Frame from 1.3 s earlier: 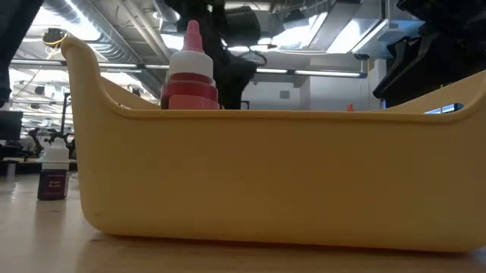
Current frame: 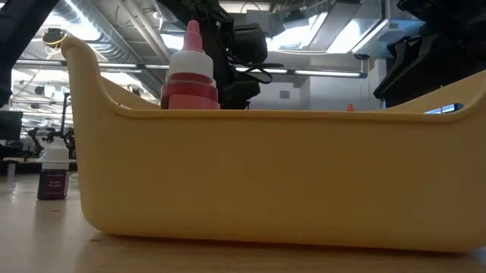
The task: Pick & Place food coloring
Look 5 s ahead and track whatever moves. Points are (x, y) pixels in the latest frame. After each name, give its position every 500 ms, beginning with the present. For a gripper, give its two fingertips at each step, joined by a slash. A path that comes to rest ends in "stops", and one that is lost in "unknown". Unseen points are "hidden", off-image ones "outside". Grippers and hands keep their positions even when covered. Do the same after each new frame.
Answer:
large purple food coloring bottle: hidden hidden hidden (251, 0) hidden (160, 11) (146, 44) (146, 76) (148, 93) (150, 108) (150, 108)
robot's left gripper: (225, 143)/(234, 142) (226, 143)/(234, 142) (217, 81)/(225, 74) outside outside outside (162, 42)/(143, 10) (159, 81)/(138, 58) (152, 78)/(124, 47) outside (189, 6)/outside

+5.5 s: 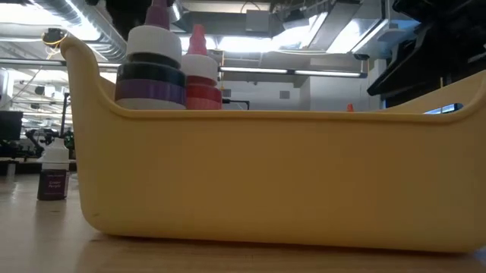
large pink food coloring bottle: (194, 118) (194, 118) (194, 118) (194, 118) (194, 118) (191, 118) (182, 118) (176, 118) stops
large orange food coloring bottle: (350, 147) (350, 147) (350, 147) (342, 136) (321, 80) (292, 34) (258, 70) (241, 105) (242, 124) stops
robot's left gripper: outside (157, 35)/(146, 13) (155, 32)/(144, 8) (155, 33)/(144, 9) (155, 33)/(144, 9) (154, 34)/(143, 11) (153, 37)/(142, 14) (152, 42)/(140, 20) (152, 42)/(140, 21) (152, 42)/(140, 20) (145, 37)/(130, 12)
robot's right gripper: (377, 87)/(368, 88) (355, 95)/(349, 100) (351, 121)/(345, 123) (345, 133)/(342, 133) (315, 46)/(311, 53) outside/(286, 6) (244, 63)/(241, 73) (231, 78)/(231, 86) (242, 108)/(240, 111) (248, 76)/(243, 81) (338, 32)/(327, 43)

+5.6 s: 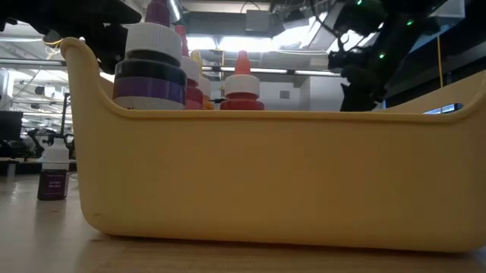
small dark bottle with white cap: hidden hidden hidden hidden (332, 64) (335, 46) (316, 66) (301, 116) (298, 149) (299, 152) hidden
robot's right gripper: (337, 121)/(341, 122) (330, 145)/(335, 144) (330, 164)/(334, 162) (332, 166)/(333, 165) (324, 121)/(323, 122) (344, 18)/(338, 26) (314, 63)/(305, 71) (301, 114)/(292, 116) (302, 152)/(293, 151) (304, 153)/(293, 151) (312, 156)/(293, 152)

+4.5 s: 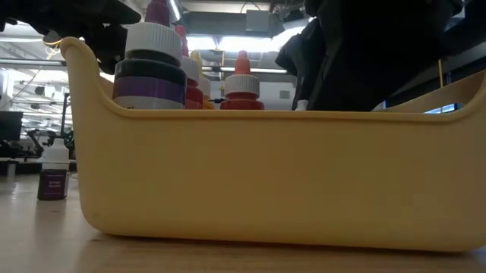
robot's left gripper: (152, 42)/(140, 21) (152, 42)/(140, 21) (148, 40)/(135, 15) (149, 39)/(137, 14) (152, 43)/(141, 22) (169, 90)/(167, 78) (171, 138)/(171, 135) (164, 169)/(162, 171) (159, 179)/(156, 180) (161, 177)/(159, 178) (188, 133)/(187, 132)
robot's right gripper: (304, 153)/(293, 151) (312, 156)/(293, 152) (382, 19)/(346, 39) (418, 24)/(391, 42) (397, 82)/(379, 88) (395, 81)/(378, 88) (383, 83)/(369, 90) stops

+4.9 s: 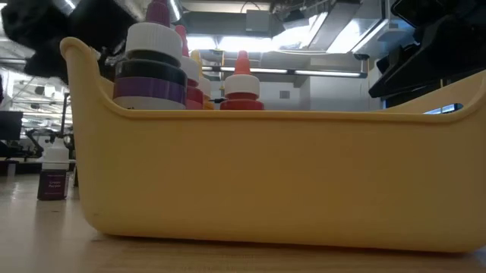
large purple food coloring bottle: (149, 106) (149, 106) (149, 106) (147, 106) (142, 105) (137, 105) (137, 105) (153, 106) (157, 107) stops
small dark bottle with white cap: hidden hidden hidden (296, 13) (291, 40) (286, 67) hidden hidden hidden hidden hidden
robot's left gripper: (173, 158)/(172, 158) (240, 13)/(239, 7) outside (330, 41)/(339, 21) (321, 57)/(328, 40) (300, 82)/(304, 75) (300, 82)/(306, 73) outside outside outside outside

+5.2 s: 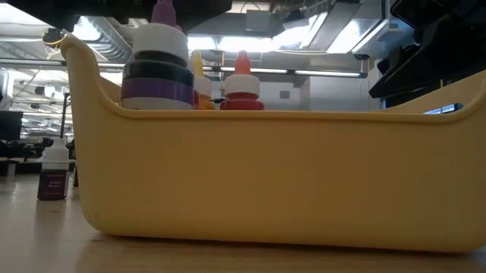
robot's left gripper: (230, 2)/outside (231, 4)/outside (231, 5)/outside (230, 15)/(227, 4) (229, 22)/(226, 14) (227, 36)/(226, 31) (161, 131)/(162, 130) (146, 137)/(147, 135) (140, 142)/(140, 141) (146, 139)/(146, 138) (127, 144)/(131, 143)

